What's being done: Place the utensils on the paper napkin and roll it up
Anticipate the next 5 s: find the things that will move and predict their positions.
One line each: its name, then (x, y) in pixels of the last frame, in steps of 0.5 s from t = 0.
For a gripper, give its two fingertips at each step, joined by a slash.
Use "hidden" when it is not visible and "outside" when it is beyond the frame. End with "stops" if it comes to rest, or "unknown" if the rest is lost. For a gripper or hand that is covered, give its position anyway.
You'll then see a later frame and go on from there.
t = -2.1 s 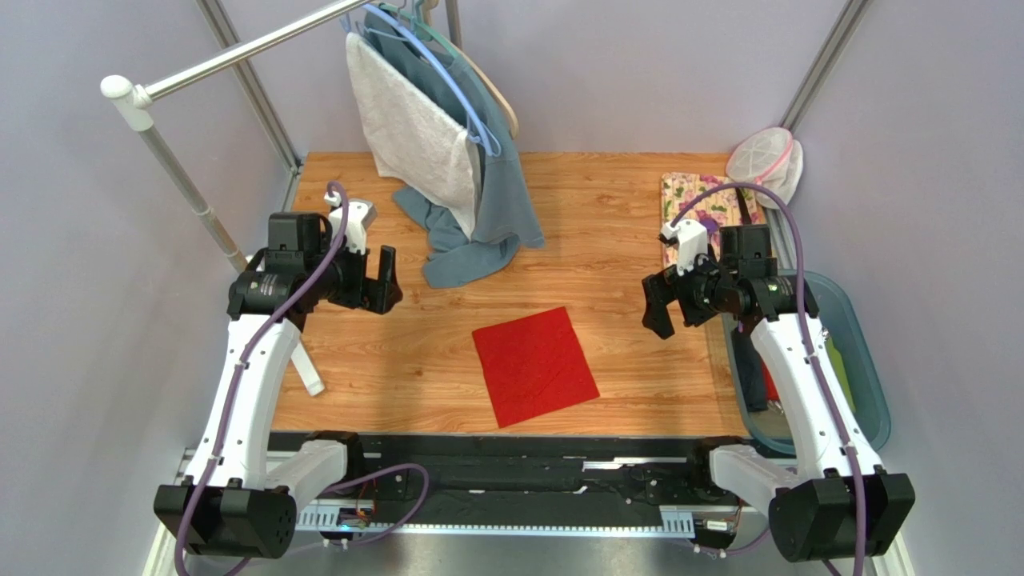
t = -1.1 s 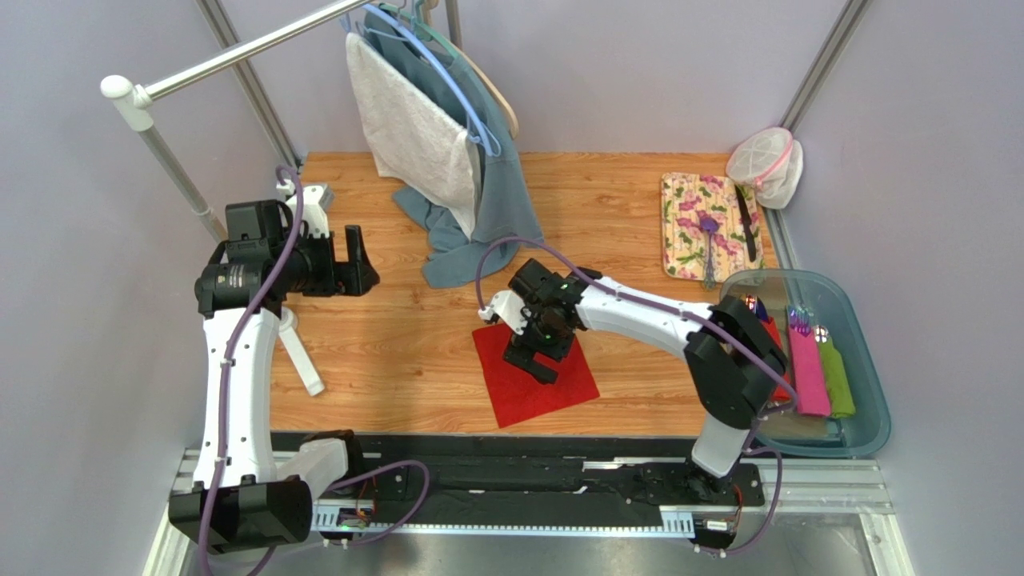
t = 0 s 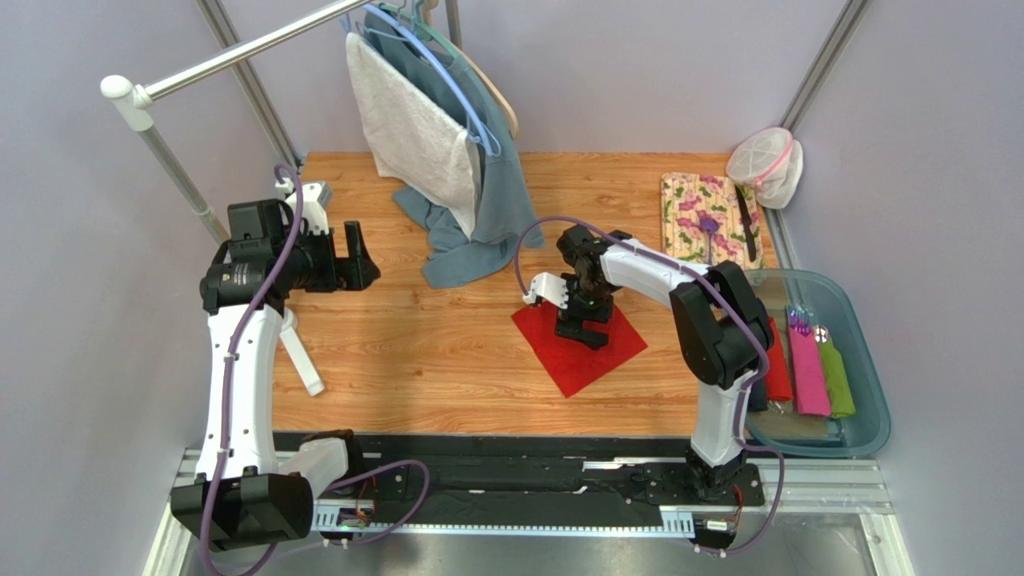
robot's right gripper: (594, 348)/(596, 312) (586, 317)/(588, 279) (679, 223)/(714, 202) (745, 215)/(772, 209) (746, 227)/(763, 224) (751, 222)/(762, 220) (747, 226)/(757, 224) (744, 228)/(752, 227) (742, 235)/(748, 234) stops

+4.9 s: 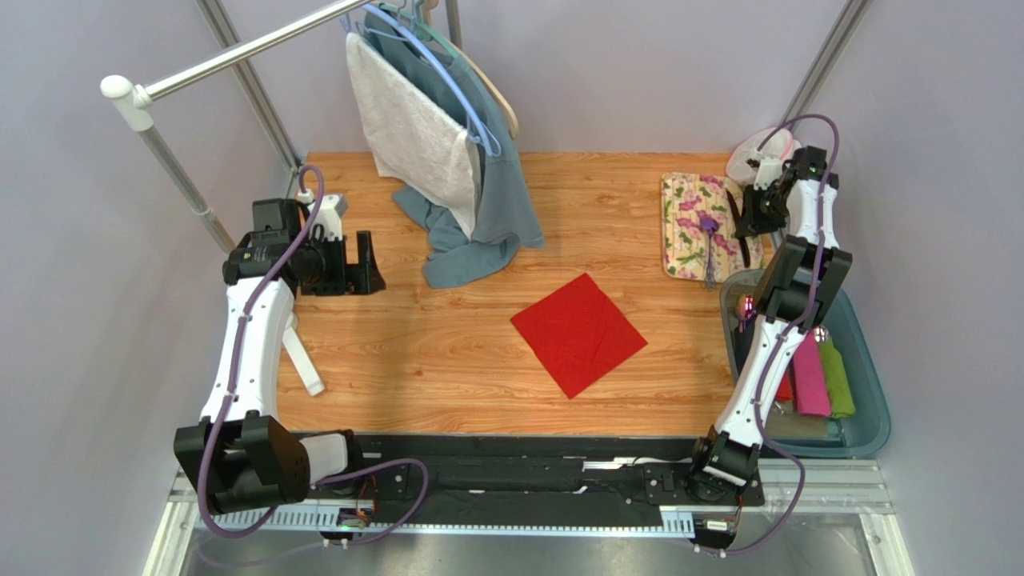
black knife: (738, 229) (744, 215) (741, 206) (675, 230) (616, 289) (591, 307) stops
robot's right gripper: (741, 235)/(744, 235) (746, 222)/(749, 222) (745, 214)/(749, 214) (675, 228)/(679, 229) (610, 302)/(613, 302) (586, 314)/(590, 314) (586, 318)/(589, 318) (587, 319)/(590, 319) (585, 319)/(588, 319) (580, 314)/(592, 315) (614, 261)/(640, 263)

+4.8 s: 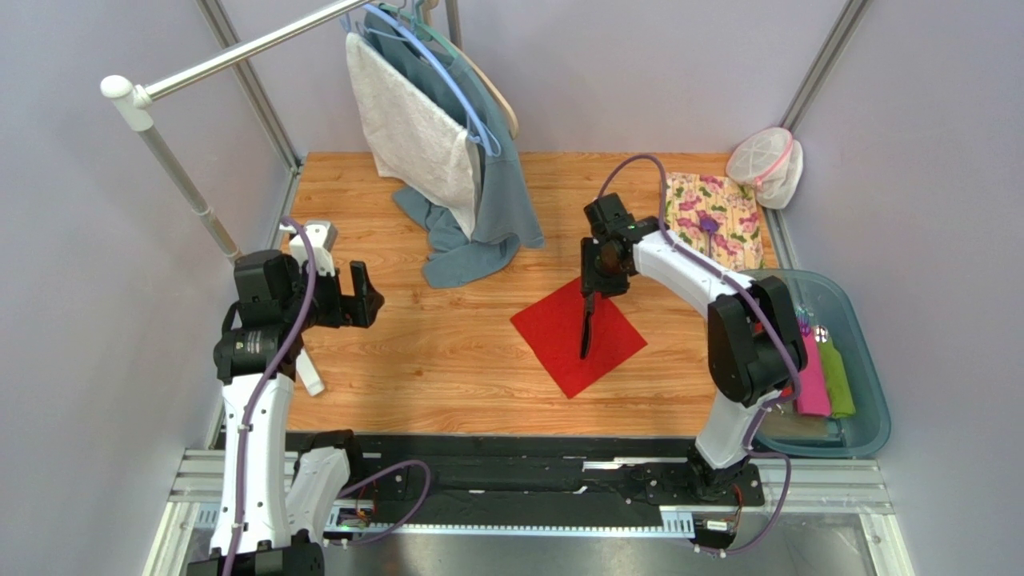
iridescent metal spoon: (709, 250) (709, 250) (709, 250) (709, 250) (644, 222) (545, 284) (506, 341) (506, 349) (506, 354) (515, 356) (522, 351)
robot's left gripper: (337, 293)/(380, 297) (338, 251)/(381, 260) (339, 248)/(381, 255) (333, 251)/(376, 256) (351, 239)/(391, 259) (437, 271)/(453, 324) (460, 311)/(466, 347) (467, 320)/(470, 338) (466, 334)/(466, 334) (482, 343)/(482, 343) (483, 340)/(483, 340)
robot's right gripper: (587, 295)/(602, 295) (682, 228)/(705, 233) (702, 230)/(719, 233) (709, 246)/(709, 246) (670, 211)/(670, 211) (519, 285)/(519, 285) (504, 353)/(504, 353) (501, 359)/(501, 359) (523, 328)/(526, 303) (576, 285)/(598, 246) (532, 349)/(542, 322)

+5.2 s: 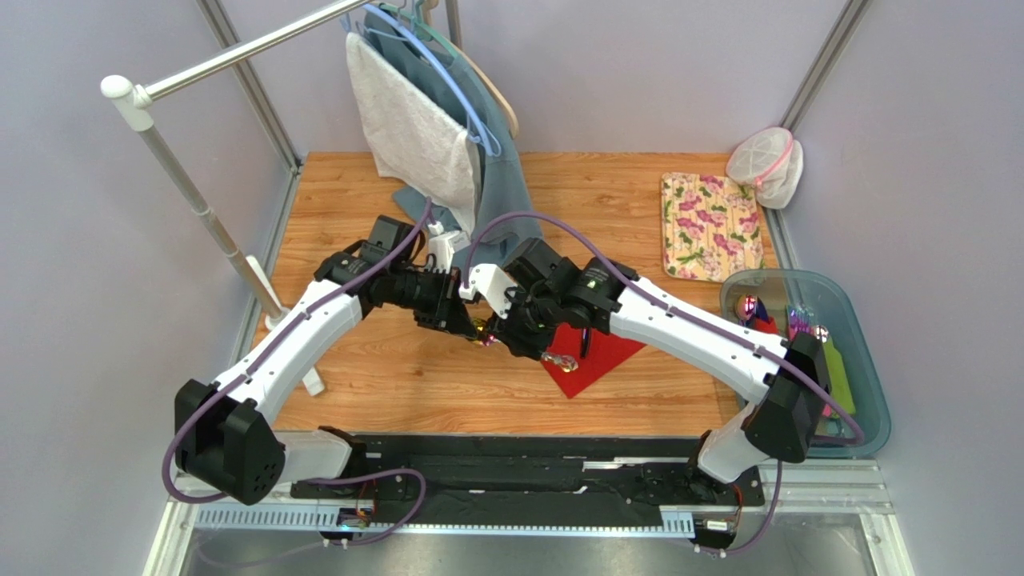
iridescent metal spoon: (522, 347) (520, 349) (521, 348) (531, 338) (589, 313) (570, 302) (578, 309) stops
robot's left gripper: (476, 335)/(476, 335) (474, 340)/(474, 340) (475, 339)/(475, 339) (453, 331)/(481, 333) (396, 294)/(433, 309) (400, 296)/(437, 307) (404, 296)/(439, 306) (404, 295)/(440, 306) (404, 295)/(440, 306) (432, 293)/(455, 332) (535, 373)/(530, 392)
robot's right gripper: (516, 352)/(521, 335) (511, 350)/(516, 334) (508, 349)/(510, 343) (505, 340)/(505, 340) (585, 307)/(585, 307) (571, 293)/(571, 293) (580, 302)/(580, 302) (583, 302)/(584, 302) (578, 305)/(584, 305) (566, 278)/(584, 278) (587, 311)/(610, 311)

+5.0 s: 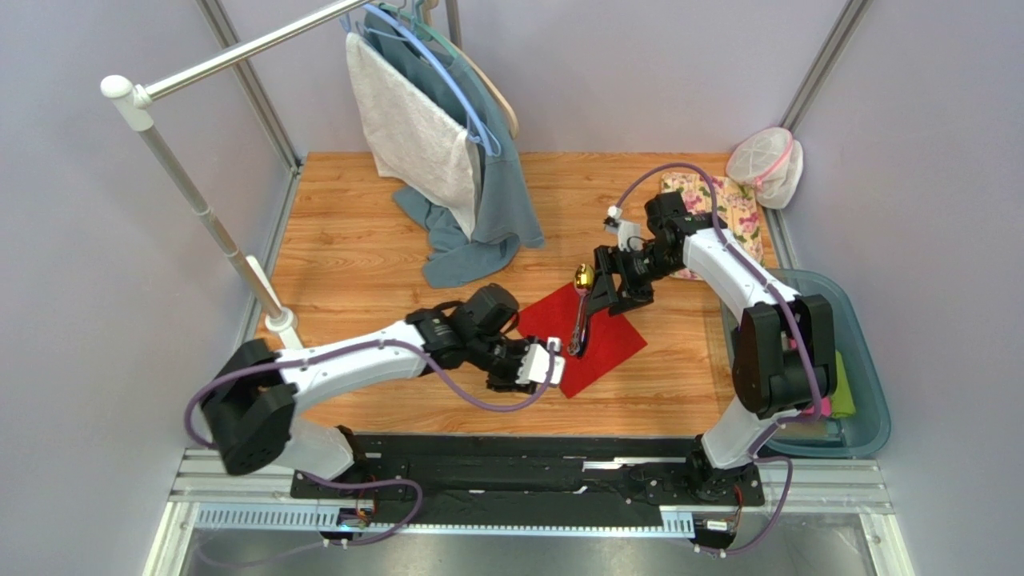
robot's left gripper: (539, 375)/(534, 392) (561, 382)/(556, 395) (571, 390)/(565, 402) (573, 395)/(570, 400) (571, 397)/(568, 402) (573, 399)/(573, 399) (577, 413)/(577, 413) (586, 382)/(586, 382) (585, 348)/(585, 348) (584, 343)/(584, 343) (585, 338)/(585, 338)
robot's right gripper: (586, 313)/(608, 313) (583, 328)/(600, 330) (589, 331)/(606, 334) (595, 327)/(612, 331) (595, 327)/(612, 331) (596, 328)/(612, 332) (596, 327)/(612, 331) (598, 327)/(610, 331) (610, 340)/(613, 341) (607, 351)/(608, 352) (601, 358)/(602, 359)

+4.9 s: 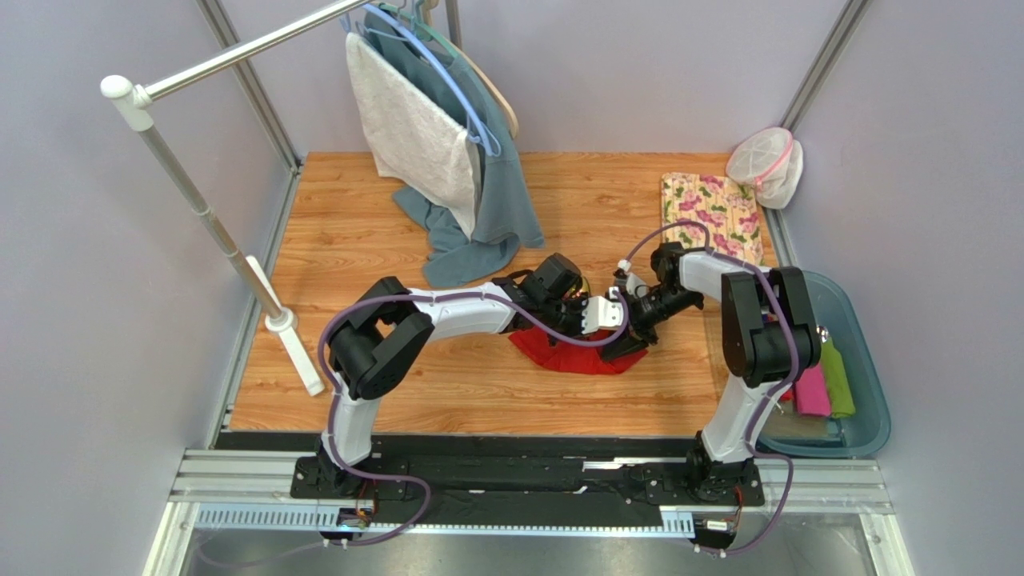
robot's left gripper: (585, 339)/(585, 339) (582, 338)/(582, 338) (570, 320)/(573, 332) (552, 351)/(559, 367) (565, 352)/(565, 352) (560, 349)/(560, 349) (558, 345)/(558, 345) (552, 340)/(554, 342) (554, 357)/(555, 358) stops

